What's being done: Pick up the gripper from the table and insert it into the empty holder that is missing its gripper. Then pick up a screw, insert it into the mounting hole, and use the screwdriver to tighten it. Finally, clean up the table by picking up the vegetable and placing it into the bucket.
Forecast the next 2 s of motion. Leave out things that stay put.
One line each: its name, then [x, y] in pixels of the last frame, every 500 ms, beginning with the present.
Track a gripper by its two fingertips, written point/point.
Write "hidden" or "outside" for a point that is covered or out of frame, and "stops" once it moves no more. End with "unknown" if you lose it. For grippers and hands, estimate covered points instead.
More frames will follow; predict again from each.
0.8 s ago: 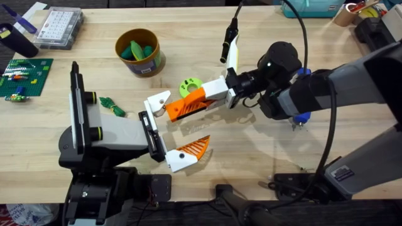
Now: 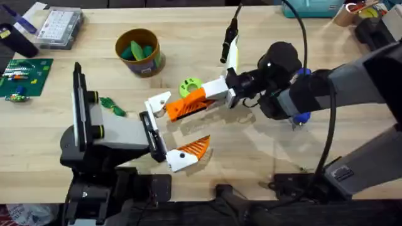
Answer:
orange gripper finger piece: [187, 107] [186, 106] [179, 104] stops
right gripper: [177, 117]/[181, 118] [175, 115]/[179, 117] [164, 112]/[169, 114] [160, 111]/[165, 113] [159, 110]/[164, 112]

